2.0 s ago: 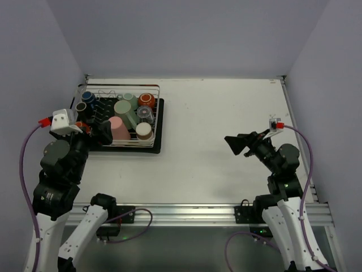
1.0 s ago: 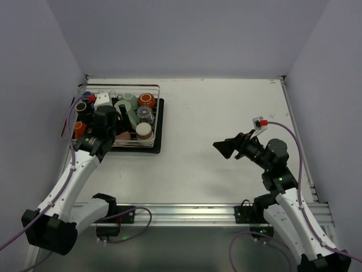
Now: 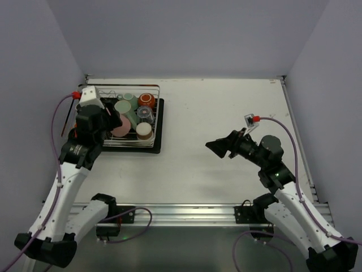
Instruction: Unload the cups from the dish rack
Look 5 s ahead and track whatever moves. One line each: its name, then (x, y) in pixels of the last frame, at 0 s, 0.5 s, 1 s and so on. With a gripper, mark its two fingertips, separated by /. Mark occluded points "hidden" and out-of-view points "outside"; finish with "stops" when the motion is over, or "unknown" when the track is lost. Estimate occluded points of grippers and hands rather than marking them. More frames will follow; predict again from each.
pink tumbler: (119, 124) (136, 116) (155, 116) (175, 117) (223, 94) (245, 105) (248, 106) (248, 106) hidden hidden hidden
robot's left gripper: (103, 117)/(118, 113) (144, 117)/(150, 116) (154, 118)/(156, 122) (152, 117)/(159, 120) (126, 128)/(144, 130) (124, 131)/(143, 133) (121, 131)/(141, 132) (111, 118)/(133, 115) (109, 108)/(129, 103) (114, 107)/(134, 103) (117, 112)/(134, 109)
robot's right gripper: (206, 143)/(215, 141) (188, 140)/(191, 136) (179, 136)/(183, 132) (177, 121)/(177, 121) (220, 88)/(221, 88) (241, 104)/(242, 104) (237, 109)/(242, 108) (236, 92)/(256, 91) (219, 107)/(239, 105) (205, 115)/(223, 111) (202, 117)/(219, 112)

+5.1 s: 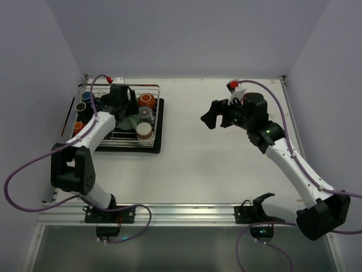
large green mug: (127, 114) (123, 111) (133, 107) (154, 117) (166, 122) (187, 115) (213, 106) (218, 108) stops
robot's left gripper: (116, 112)/(134, 109) (109, 107)/(127, 103) (118, 102)/(135, 98) (143, 110)/(152, 110) (151, 116)/(159, 117) (126, 114)/(144, 115) (120, 125)/(139, 125) (125, 128)/(144, 128) (132, 126)/(151, 126) (135, 131)/(154, 131) (135, 130)/(153, 130)
robot's right gripper: (202, 117)/(218, 112) (187, 121)/(201, 116) (173, 117)/(180, 118) (168, 117)/(170, 119) (164, 113)/(164, 114) (185, 109)/(185, 109) (207, 106)/(208, 105) (211, 108)/(212, 108) (210, 107)/(215, 105) (207, 100)/(221, 95) (204, 110)/(218, 108)

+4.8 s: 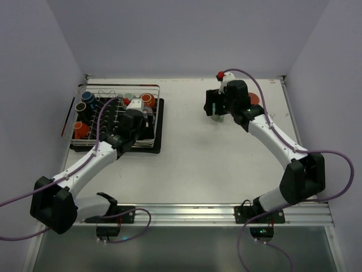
cream cup with brown band: hidden hidden (143, 120) (159, 128) (168, 121) (182, 94) (191, 111) (193, 115) stops
robot's left gripper: (134, 130)/(152, 130) (135, 128)/(150, 128) (133, 118)/(147, 118) (152, 125)/(160, 127) (132, 119)/(149, 120) (119, 131)/(140, 131) (118, 131)/(139, 131) (122, 133)/(142, 133) (132, 121)/(151, 119) (137, 113)/(155, 112) (135, 111)/(148, 110)
robot's right gripper: (205, 107)/(219, 104) (191, 114)/(205, 110) (174, 127)/(180, 126) (165, 130)/(165, 130) (169, 122)/(169, 122) (179, 95)/(179, 95) (186, 116)/(187, 115) (188, 118)/(190, 116) (181, 108)/(197, 100) (183, 131)/(197, 124) (178, 130)/(189, 125)

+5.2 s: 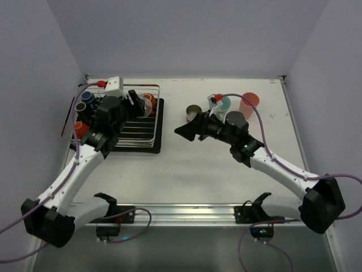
clear glass: (141, 107) (155, 120) (161, 126) (165, 127) (178, 124) hidden (238, 129) (239, 129) hidden hidden hidden
robot's left gripper: (130, 103)/(144, 101) (153, 122)/(160, 122) (152, 122)/(157, 124) (157, 124)/(161, 125) (144, 116)/(157, 119) (126, 126)/(145, 128) (123, 127)/(143, 129) (126, 124)/(145, 124) (131, 104)/(149, 99) (136, 102)/(152, 98) (138, 101)/(155, 98)
robot's right gripper: (175, 130)/(184, 127) (174, 124)/(175, 123) (181, 127)/(181, 126) (169, 131)/(168, 131) (174, 130)/(174, 130) (228, 129)/(229, 129) (233, 129)/(233, 129) (230, 123)/(239, 124) (225, 127)/(236, 128) (220, 131)/(230, 131) (214, 134)/(224, 133)

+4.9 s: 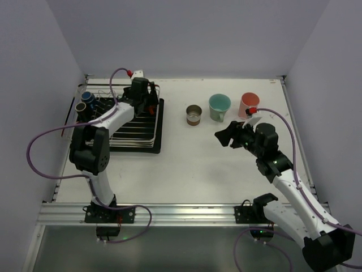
round dark orange mug: (147, 102) (147, 102) (147, 102) (147, 102) (147, 103) (144, 105) (142, 106) (152, 114) (163, 124) (169, 128) (183, 139)
robot's left gripper: (138, 102)/(155, 99) (138, 98)/(155, 95) (139, 97)/(154, 95) (136, 99)/(153, 96) (138, 100)/(153, 97) (136, 100)/(151, 97) (133, 101)/(149, 97) (155, 117)/(164, 113) (163, 118)/(168, 117) (165, 121)/(169, 120) (148, 110)/(161, 109)
robot's right gripper: (216, 133)/(226, 132) (212, 135)/(222, 134) (212, 136)/(222, 134) (212, 135)/(221, 134) (212, 135)/(221, 133) (204, 133)/(213, 131) (192, 128)/(198, 127) (182, 125)/(184, 123) (170, 134)/(172, 133) (166, 134)/(166, 133) (177, 140)/(177, 140)

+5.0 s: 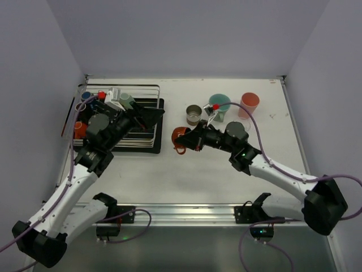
round dark orange mug: (182, 139) (214, 144) (215, 139) stops
small pale green cup: (127, 102) (127, 102) (127, 102) (127, 102) (127, 102) hidden hidden hidden hidden hidden (145, 110)
robot's left gripper: (151, 111)/(163, 110) (120, 127)/(140, 127) (115, 128)/(136, 127) (118, 126)/(138, 124) (119, 113)/(137, 108) (119, 104)/(136, 100) (119, 104)/(136, 100) (119, 103)/(136, 99) (119, 104)/(136, 101) (125, 108)/(140, 102) (149, 114)/(157, 110)
robot's right gripper: (175, 140)/(175, 140) (206, 145)/(207, 145) (208, 139)/(209, 139) (206, 136)/(209, 135) (204, 130)/(216, 129) (202, 136)/(212, 134) (199, 137)/(209, 134) (197, 139)/(206, 135) (196, 139)/(205, 135) (190, 135)/(198, 134) (170, 137)/(175, 135)

